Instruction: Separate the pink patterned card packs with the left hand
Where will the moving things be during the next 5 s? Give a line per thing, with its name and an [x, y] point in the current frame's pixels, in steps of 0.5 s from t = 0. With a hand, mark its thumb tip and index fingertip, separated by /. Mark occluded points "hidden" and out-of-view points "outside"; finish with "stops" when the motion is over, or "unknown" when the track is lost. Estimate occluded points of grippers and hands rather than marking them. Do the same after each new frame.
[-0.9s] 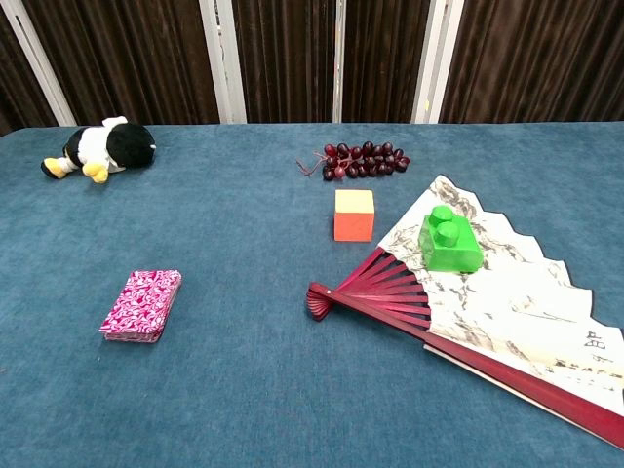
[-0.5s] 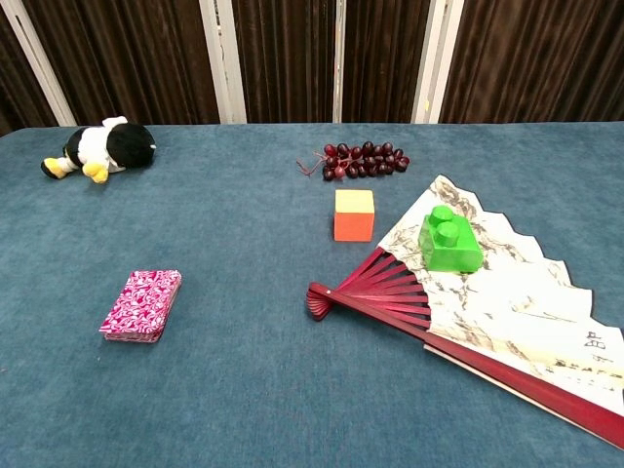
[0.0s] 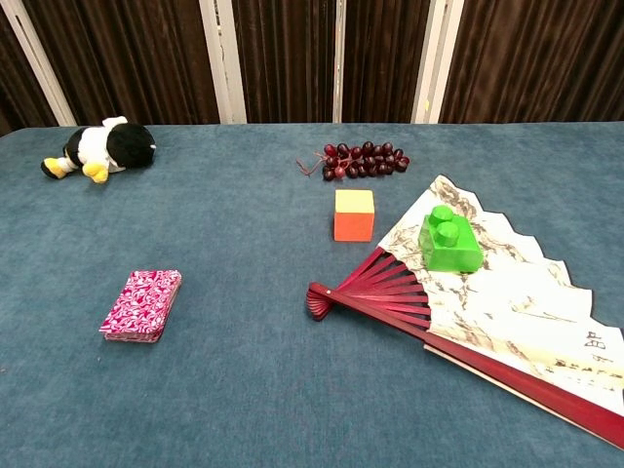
pink patterned card pack: [141, 302] [141, 302] [142, 302] [144, 299] [129, 280] [52, 275] [41, 308] stops
pink patterned card pack: [143, 306] [143, 306] [143, 306] [143, 306] [143, 306] [143, 306] [143, 306] [144, 306] [145, 304] [147, 300] [159, 293]
left robot hand: outside [66, 331]/[127, 237] [111, 338]/[158, 261] [134, 337]/[171, 269] [119, 317]/[157, 249] [37, 313]/[83, 241] [22, 335]/[74, 257] [52, 321]/[103, 230] [96, 333]/[140, 254] [126, 336]/[163, 266] [135, 331]/[175, 257]

